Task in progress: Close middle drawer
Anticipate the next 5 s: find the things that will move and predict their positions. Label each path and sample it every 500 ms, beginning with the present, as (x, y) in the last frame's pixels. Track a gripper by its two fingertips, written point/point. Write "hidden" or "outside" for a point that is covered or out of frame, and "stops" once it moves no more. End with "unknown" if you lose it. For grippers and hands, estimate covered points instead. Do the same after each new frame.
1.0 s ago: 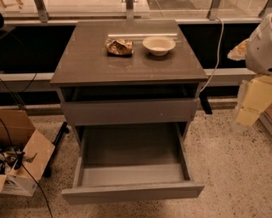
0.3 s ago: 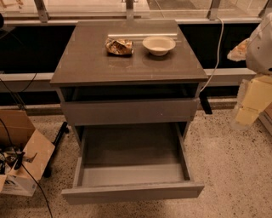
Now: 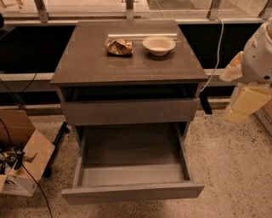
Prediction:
robot gripper: (221, 77)/(227, 122) (210, 113)/(214, 130) (197, 139)/(200, 146) (185, 157)/(188, 164) (180, 169)/(183, 175) (176, 177)/(178, 183) (173, 178)/(176, 183) (166, 184)/(169, 190) (161, 192)/(163, 197) (161, 198)/(163, 202) (160, 200)/(162, 204)

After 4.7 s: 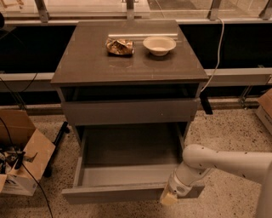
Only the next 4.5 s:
gray wooden drawer: (132, 160) (132, 156) (132, 151) (132, 144) (132, 142) (131, 135) (131, 131) (131, 129) stops
robot gripper: (160, 200)/(163, 204) (160, 200)/(162, 204) (157, 194)/(159, 198) (153, 185)/(156, 189) (145, 169)/(147, 173) (143, 159)/(144, 162) (142, 152)/(143, 156) (141, 148)/(142, 151) (141, 144)/(140, 153) (142, 142)/(139, 157)

